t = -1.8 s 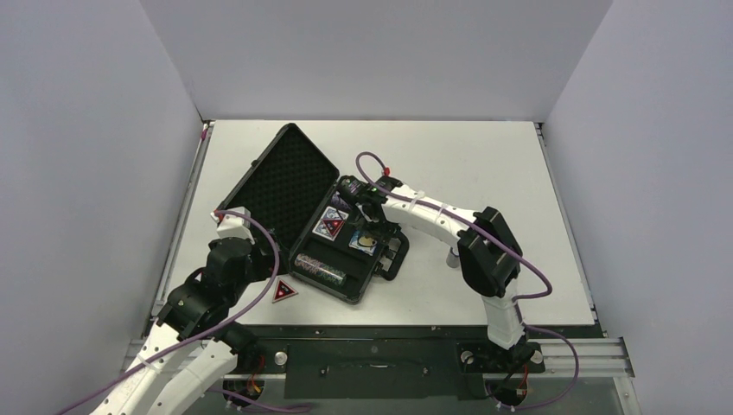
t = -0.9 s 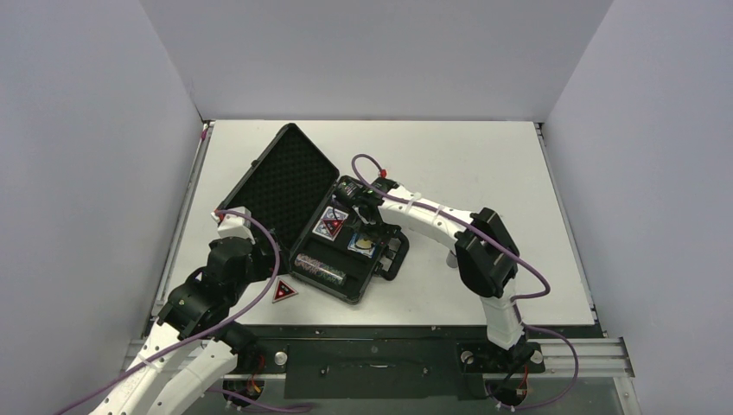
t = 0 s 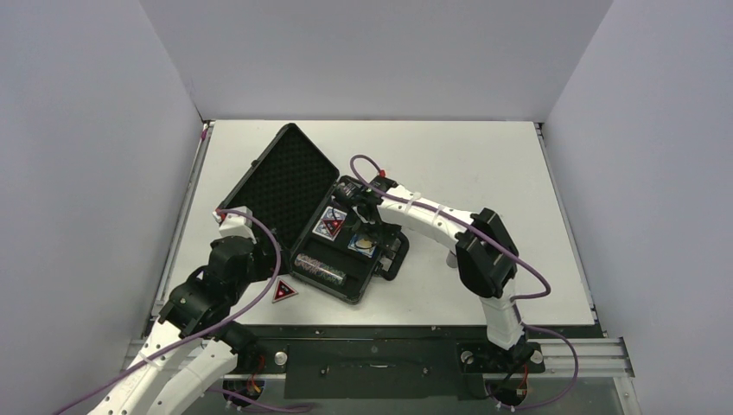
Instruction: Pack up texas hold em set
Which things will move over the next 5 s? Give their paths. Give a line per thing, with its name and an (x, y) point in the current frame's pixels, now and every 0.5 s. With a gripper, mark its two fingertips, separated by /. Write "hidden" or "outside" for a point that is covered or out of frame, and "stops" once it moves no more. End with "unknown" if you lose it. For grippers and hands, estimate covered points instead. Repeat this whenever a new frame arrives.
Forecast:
robot's right gripper: (355, 235)/(380, 248) (354, 225)/(376, 233) (345, 217)/(356, 220) (348, 216)/(352, 217) (352, 218)/(357, 219) (351, 220)/(354, 221) (355, 219)/(359, 220) (378, 220)/(385, 221) (375, 225)/(379, 225) stops

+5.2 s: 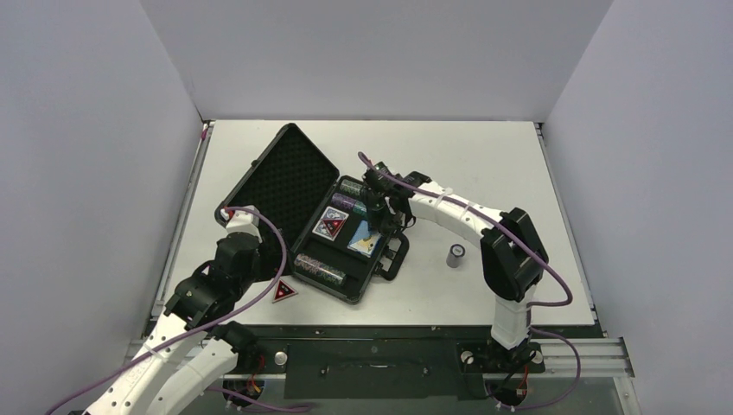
robot's left gripper: (258, 261)/(292, 255) (259, 261)/(292, 255) (259, 261)/(293, 256) (256, 268)/(289, 258) (259, 282)/(294, 274) (272, 287)/(308, 286) (269, 294)/(302, 287) (266, 302)/(298, 292) (277, 299)/(304, 291) stops
robot's right gripper: (369, 233)/(375, 232) (368, 246)/(373, 246) (369, 249)/(374, 248) (384, 241)/(394, 240) (398, 235)/(419, 234) (415, 245)/(438, 245) (428, 252)/(450, 252) (432, 257)/(454, 257) stops

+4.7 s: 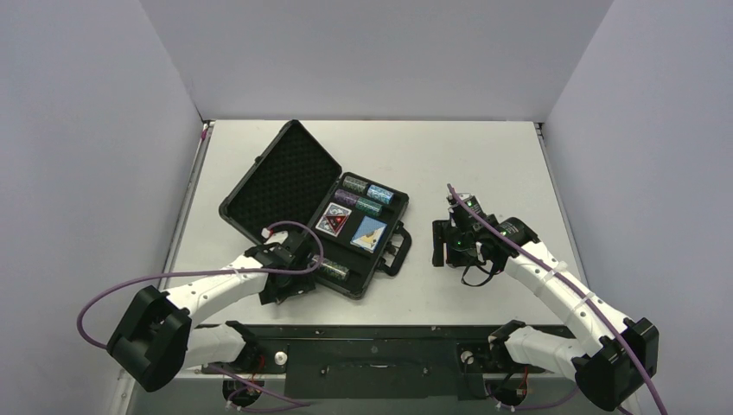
red and black triangular marker: hidden (284, 293) (284, 293) (284, 293) (284, 294) (286, 295) (287, 288) (294, 278) hidden hidden hidden
robot's left gripper: (276, 299)/(305, 291) (272, 295)/(299, 286) (273, 294)/(297, 286) (275, 294)/(295, 287) (278, 292)/(297, 286) (282, 295)/(300, 288) (282, 290)/(300, 283) (293, 277)/(312, 275) (310, 250)/(328, 252) (338, 230)/(355, 235) (357, 230)/(374, 237)
robot's right gripper: (434, 262)/(455, 262) (434, 262)/(455, 262) (434, 262)/(455, 262) (434, 262)/(454, 262) (434, 262)/(454, 263) (433, 262)/(453, 262) (433, 263)/(452, 264) (432, 262)/(451, 263) (432, 259)/(450, 260) (436, 246)/(455, 248) (458, 241)/(480, 246)

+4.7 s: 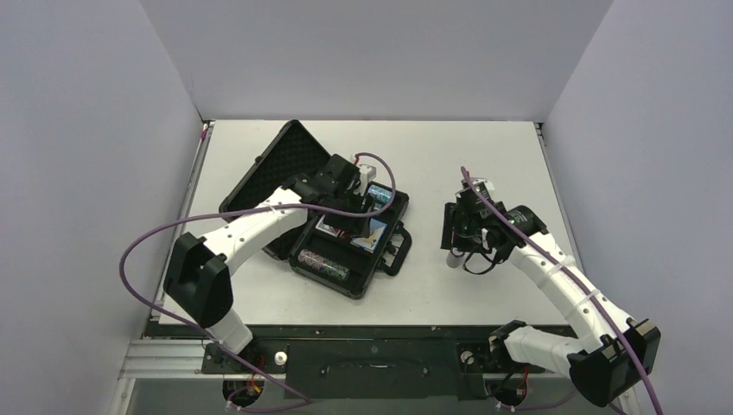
robot's left gripper: (349, 229)/(366, 234) (361, 231)/(377, 237) (361, 230)/(377, 237) (362, 230)/(378, 237) (362, 230)/(378, 237) (362, 230)/(378, 237) (359, 225)/(385, 236) (357, 206)/(386, 218) (318, 207)/(352, 214) (294, 232)/(328, 238) (286, 245)/(319, 251)
robot's right gripper: (443, 244)/(463, 247) (465, 242)/(496, 251) (467, 245)/(499, 255) (467, 247)/(499, 257) (467, 247)/(498, 257) (466, 247)/(498, 258) (466, 247)/(498, 258) (464, 248)/(496, 259) (452, 249)/(483, 259) (444, 248)/(474, 256) (443, 248)/(469, 254)

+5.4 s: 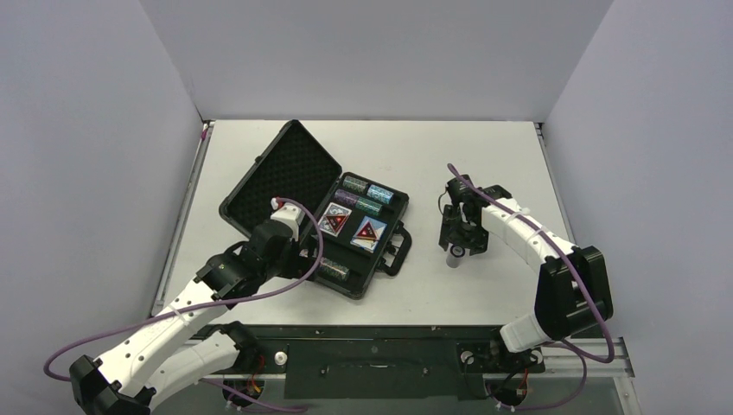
purple poker chip stack: (455, 256) (455, 256) (455, 256) (453, 255) (441, 244) (429, 234) (396, 234) (359, 235) (340, 244) (327, 241) hidden
robot's right gripper: (446, 250)/(465, 254) (445, 250)/(463, 254) (449, 255)/(459, 257) (449, 255)/(460, 257) (445, 242)/(456, 244) (426, 231)/(438, 232) (393, 231)/(404, 230) (357, 232)/(368, 229) (337, 244)/(347, 240) (323, 241)/(333, 238) (313, 238)/(324, 236)

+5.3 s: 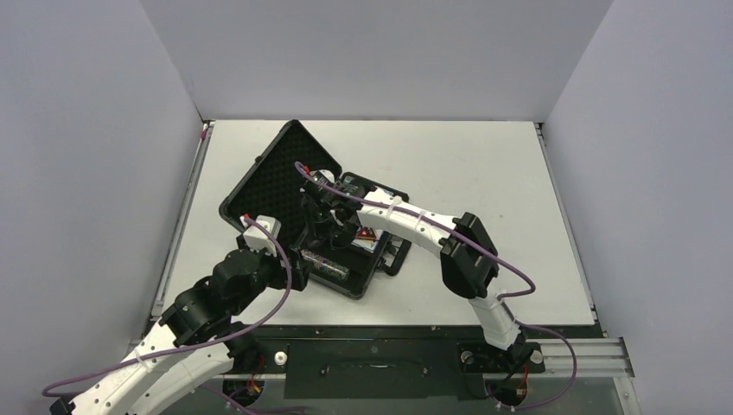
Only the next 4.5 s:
robot's right gripper: (310, 239)/(321, 237) (308, 237)/(319, 236) (317, 242)/(327, 241) (328, 252)/(350, 250) (339, 246)/(358, 243) (355, 258)/(355, 258) (347, 259)/(347, 259) (337, 254)/(337, 254) (332, 253)/(332, 253) (332, 220)/(346, 217)

